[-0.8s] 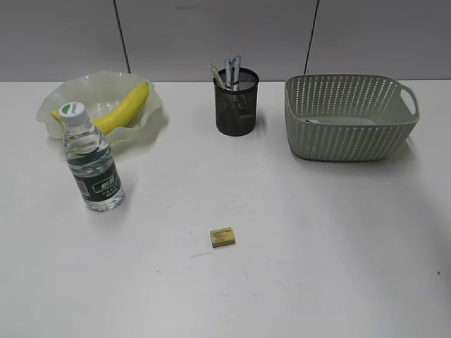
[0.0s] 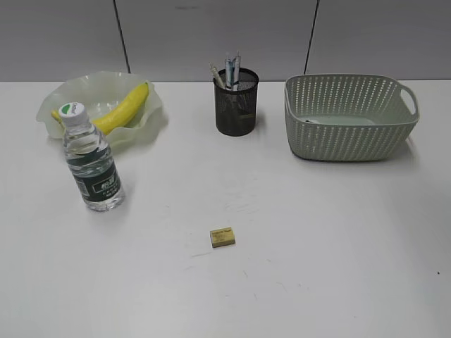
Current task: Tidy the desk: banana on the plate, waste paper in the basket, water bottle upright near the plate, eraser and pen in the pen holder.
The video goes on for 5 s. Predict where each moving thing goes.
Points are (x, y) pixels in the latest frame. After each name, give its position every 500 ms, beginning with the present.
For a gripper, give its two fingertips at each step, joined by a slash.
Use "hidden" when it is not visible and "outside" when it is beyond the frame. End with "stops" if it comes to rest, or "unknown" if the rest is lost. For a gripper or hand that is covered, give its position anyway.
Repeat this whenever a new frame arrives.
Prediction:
robot's left gripper: outside outside outside (116, 154)/(142, 178) (180, 187)/(199, 211) (208, 202)/(227, 234) (213, 211)/(228, 242) (217, 223)/(222, 233) (280, 88)/(288, 97) (246, 29)/(255, 36) (235, 63)/(243, 69)

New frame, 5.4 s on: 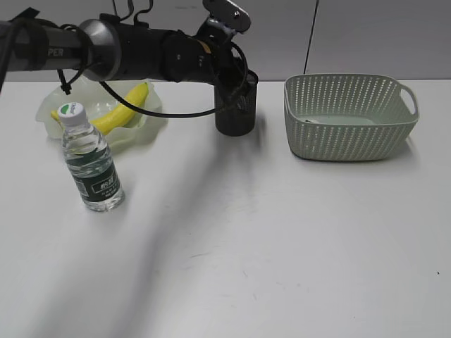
robot's left gripper: (233, 66)/(245, 75) (227, 11)/(249, 26) outside outside stops

